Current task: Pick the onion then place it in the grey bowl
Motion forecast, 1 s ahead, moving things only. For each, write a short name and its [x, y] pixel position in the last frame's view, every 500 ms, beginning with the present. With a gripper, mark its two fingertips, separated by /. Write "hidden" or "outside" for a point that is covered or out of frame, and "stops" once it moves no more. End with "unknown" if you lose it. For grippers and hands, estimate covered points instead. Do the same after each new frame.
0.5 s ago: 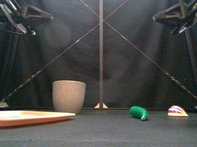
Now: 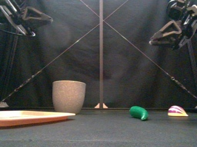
right gripper: [151, 42]/[150, 43] [165, 83]/[163, 82] [173, 102]/[170, 100]

